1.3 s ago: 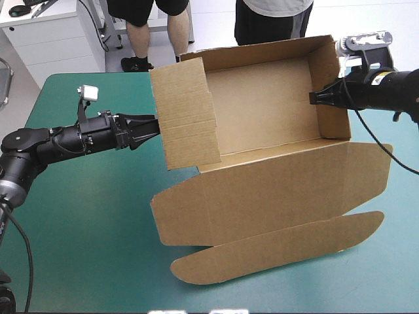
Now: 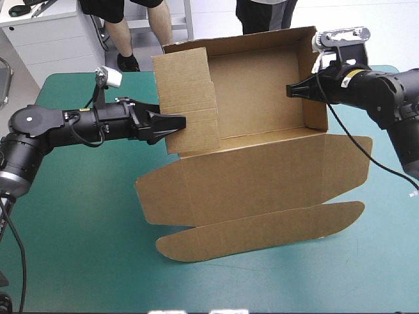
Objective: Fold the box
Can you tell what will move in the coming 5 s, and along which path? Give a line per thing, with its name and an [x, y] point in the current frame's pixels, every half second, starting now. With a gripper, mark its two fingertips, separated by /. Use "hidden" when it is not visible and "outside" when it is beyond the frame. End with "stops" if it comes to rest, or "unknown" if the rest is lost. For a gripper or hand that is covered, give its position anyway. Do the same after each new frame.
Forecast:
brown cardboard box: [249, 145] [252, 139] [255, 134] [253, 145] [235, 198] [234, 208] [234, 214] stops
left gripper: [186, 125]/[185, 119] [188, 115]/[185, 111] [189, 105]/[185, 103] [187, 109]/[182, 107] [179, 140]/[174, 138] [186, 157]/[172, 153] [194, 163]/[168, 157] [181, 146]/[156, 138] [136, 155]/[119, 139] [106, 218]/[94, 199] [95, 261]/[83, 242]
right gripper: [306, 94]/[311, 92] [308, 90]/[313, 88] [310, 86]/[315, 84] [310, 95]/[315, 93] [285, 135]/[290, 134] [280, 148]/[291, 146] [271, 156]/[296, 153] [271, 148]/[301, 142] [278, 139]/[307, 134] [276, 139]/[306, 134] [270, 151]/[300, 148]

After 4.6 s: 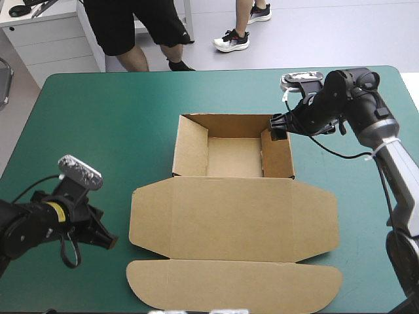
brown cardboard box: [234, 214] [234, 214] [238, 215] [256, 190] [324, 149] [376, 154] [380, 163] stops
left gripper: [101, 238]/[90, 219] [93, 267]/[81, 247] [92, 271]/[79, 251] [92, 271]/[79, 251] [92, 271]/[79, 251] [92, 272]/[79, 252] [92, 272]/[80, 252] [92, 270]/[79, 250] [95, 269]/[83, 249] [102, 270]/[92, 247] [97, 292]/[88, 262]
right gripper: [274, 140]/[304, 135] [269, 154]/[298, 151] [277, 158]/[289, 156] [294, 129]/[299, 127] [378, 96]/[384, 95] outside outside outside [382, 94]/[398, 88] [314, 152]/[334, 136] [327, 240]/[340, 217]

